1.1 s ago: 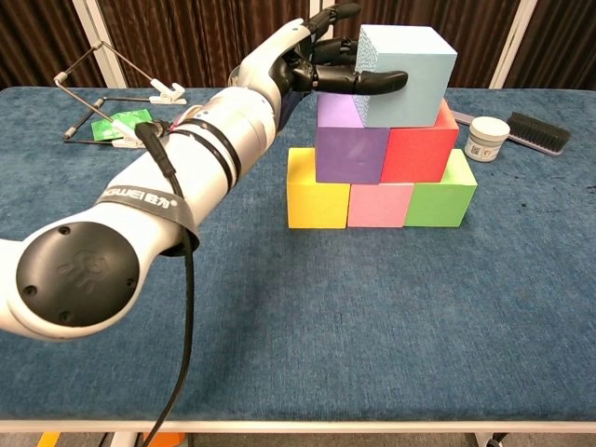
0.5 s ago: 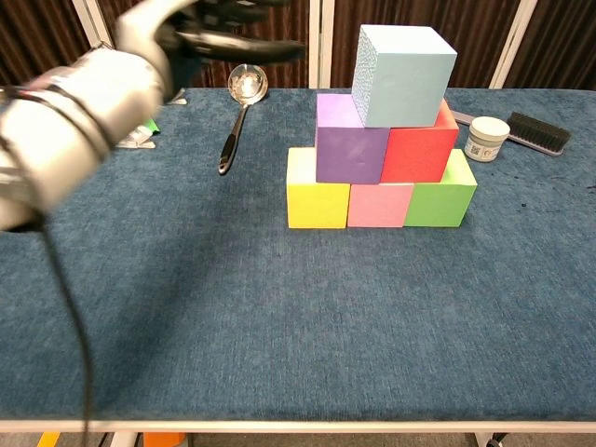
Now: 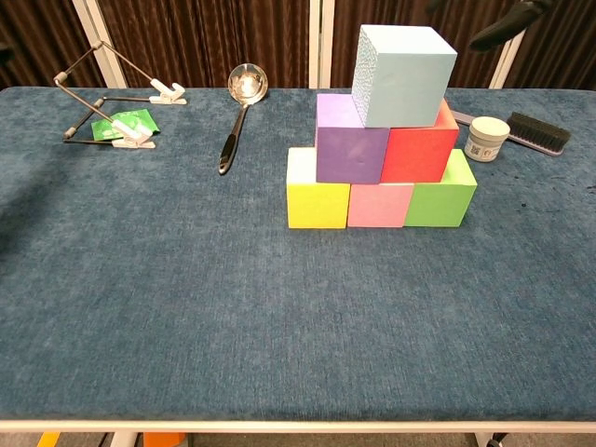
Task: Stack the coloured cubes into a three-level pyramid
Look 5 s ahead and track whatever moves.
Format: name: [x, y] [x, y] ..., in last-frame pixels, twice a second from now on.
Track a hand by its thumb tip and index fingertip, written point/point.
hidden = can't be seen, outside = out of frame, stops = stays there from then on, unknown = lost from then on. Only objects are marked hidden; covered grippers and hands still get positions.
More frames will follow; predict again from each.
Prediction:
right robot hand: [471, 46]/[428, 9] [424, 62]/[393, 29] [406, 56]/[393, 30] [406, 48]/[395, 22] [405, 53]/[394, 27] [407, 57]/[388, 30] [407, 55]/[390, 29] stops

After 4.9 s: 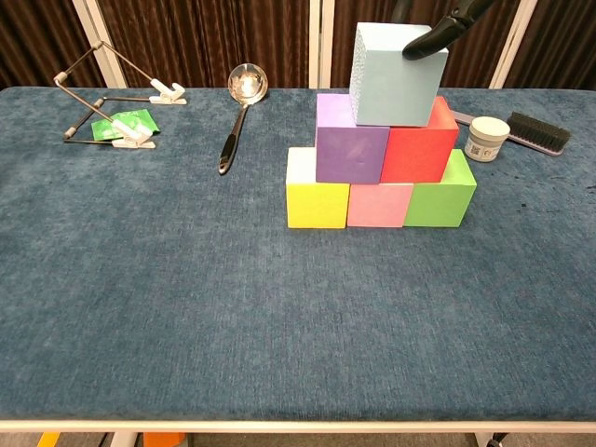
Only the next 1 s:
robot's right hand: [404, 38] [402, 35] [404, 12]

